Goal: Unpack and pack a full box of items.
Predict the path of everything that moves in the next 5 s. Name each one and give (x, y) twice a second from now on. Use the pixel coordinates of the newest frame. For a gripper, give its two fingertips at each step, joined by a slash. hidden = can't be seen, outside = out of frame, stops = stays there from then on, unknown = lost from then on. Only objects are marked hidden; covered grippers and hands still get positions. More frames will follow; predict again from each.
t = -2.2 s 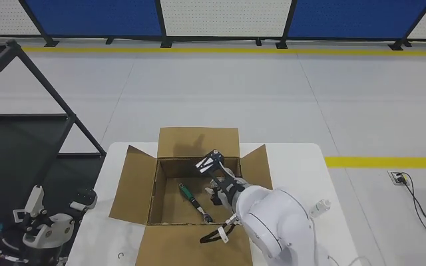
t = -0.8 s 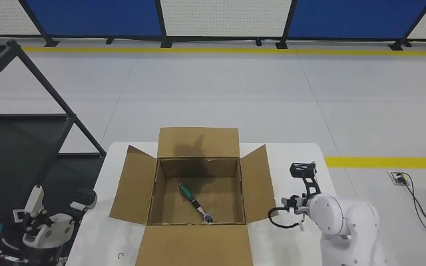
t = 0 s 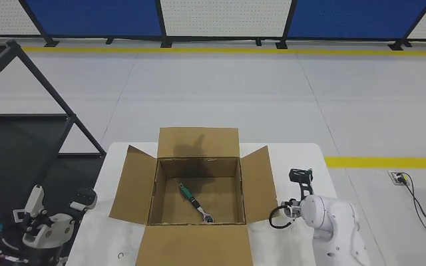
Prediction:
robot's left gripper: (92, 190)/(33, 188) (92, 190)/(33, 188) (92, 190)/(33, 188) (92, 190)/(33, 188) (92, 190)/(33, 188) (92, 190)/(33, 188) (92, 190)/(33, 188) (67, 188)/outside (53, 191)/outside (57, 190)/outside (53, 191)/outside
robot's right gripper: (285, 204)/(301, 207) (285, 208)/(302, 210) (283, 208)/(303, 212) (280, 209)/(305, 214) (274, 204)/(313, 212) (287, 189)/(331, 199) (249, 176)/(298, 164) (181, 195)/(221, 167) (170, 204)/(206, 180) (170, 205)/(204, 180) (177, 206)/(203, 184)

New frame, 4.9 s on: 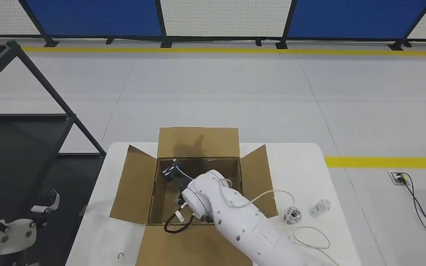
green-handled ratchet wrench: (196, 203) hidden hidden hidden hidden (189, 194) (184, 187) (180, 180) (177, 176) (172, 171) (223, 175)
robot's left gripper: (54, 191)/outside (51, 190)/outside (49, 189)/outside (47, 189)/outside (45, 189)/outside (50, 189)/outside (56, 187)/outside (58, 188)/outside (59, 192)/outside (69, 195)/(3, 193) (90, 198)/(32, 194)
robot's right gripper: (175, 205)/(204, 182) (187, 203)/(200, 193) (189, 208)/(201, 199) (192, 210)/(202, 202) (198, 208)/(199, 207) (192, 194)/(193, 194) (187, 184)/(187, 183) (179, 178)/(180, 178) (179, 182)/(180, 181) (174, 177)/(175, 176) (219, 181)/(220, 179)

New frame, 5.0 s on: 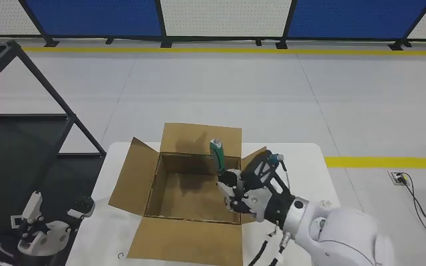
green-handled ratchet wrench: (223, 175) (284, 194) (317, 207) (311, 214) (311, 223) (311, 229) (310, 227) (307, 228) stops
robot's left gripper: (90, 198)/(32, 194) (105, 194)/(53, 188) (110, 193)/(62, 185) (106, 194)/(54, 187) (109, 194)/(58, 187) (107, 194)/(56, 187) (105, 194)/(53, 188) (105, 194)/(52, 189) stops
robot's right gripper: (219, 181)/(220, 179) (289, 184)/(290, 184) (316, 208)/(317, 208) (304, 218)/(305, 218) (309, 231)/(311, 231) (310, 233)/(312, 233) (310, 232)/(311, 232) (306, 231)/(307, 231) (301, 230)/(313, 232) (302, 227)/(314, 228) (278, 218)/(306, 212)

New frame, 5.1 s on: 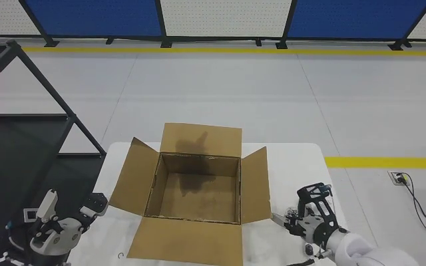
robot's left gripper: (103, 196)/(48, 193) (78, 203)/(22, 202) (66, 203)/(36, 207) (94, 196)/(105, 198) (113, 193)/(118, 194) (117, 198)/(117, 198) (116, 203)/(116, 203) (102, 203)/(115, 207) (96, 203)/(108, 208) stops
robot's right gripper: (270, 217)/(302, 207) (260, 205)/(294, 193) (260, 208)/(292, 195) (263, 210)/(296, 192) (270, 213)/(302, 196) (278, 227)/(313, 212) (286, 234)/(323, 224) (288, 230)/(325, 223) (294, 233)/(331, 227) (299, 227)/(319, 225) (299, 226)/(315, 224)

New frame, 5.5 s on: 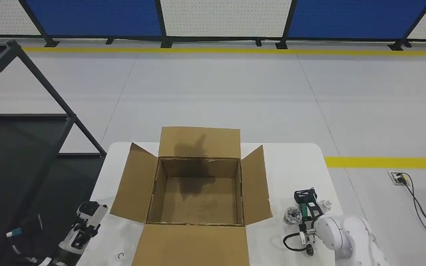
green-handled ratchet wrench: (306, 227) (311, 225) (303, 225) (284, 216) (291, 190) (262, 165) (207, 179) (207, 178) (196, 180) (202, 189) (203, 194)
robot's left gripper: (93, 203)/(104, 208) (94, 203)/(105, 208) (100, 201)/(111, 207) (98, 201)/(107, 207) (98, 200)/(108, 206) (78, 203)/(83, 207) (68, 204)/(63, 208) (68, 204)/(63, 209) (65, 204)/(55, 207) (61, 205)/(49, 208) (63, 205)/(51, 207)
robot's right gripper: (300, 226)/(311, 225) (309, 223)/(311, 223) (299, 221)/(301, 221) (279, 214)/(281, 213) (282, 199)/(284, 199) (257, 165)/(259, 163) (203, 178)/(205, 177) (203, 178)/(205, 176) (194, 178)/(195, 177) (198, 185)/(200, 183) (203, 191)/(205, 190)

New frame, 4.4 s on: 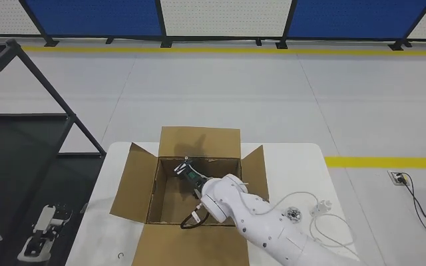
green-handled ratchet wrench: (202, 188) (203, 193) (205, 198) hidden hidden (208, 201) stops
robot's left gripper: (60, 206)/(48, 208) (64, 204)/(53, 207) (62, 206)/(50, 209) (59, 208)/(47, 211) (66, 206)/(55, 209) (75, 204)/(67, 207) (90, 200)/(86, 205) (100, 198)/(100, 203) (99, 197)/(100, 202) (99, 196)/(100, 200) (98, 195)/(99, 198)
robot's right gripper: (198, 185)/(200, 183) (202, 189)/(203, 187) (206, 197)/(207, 196) (202, 200)/(210, 191) (186, 194)/(199, 181) (196, 208)/(229, 179) (254, 214)/(296, 197) (288, 233)/(333, 221) (275, 222)/(311, 218) (276, 219)/(309, 219) (285, 202)/(299, 202)

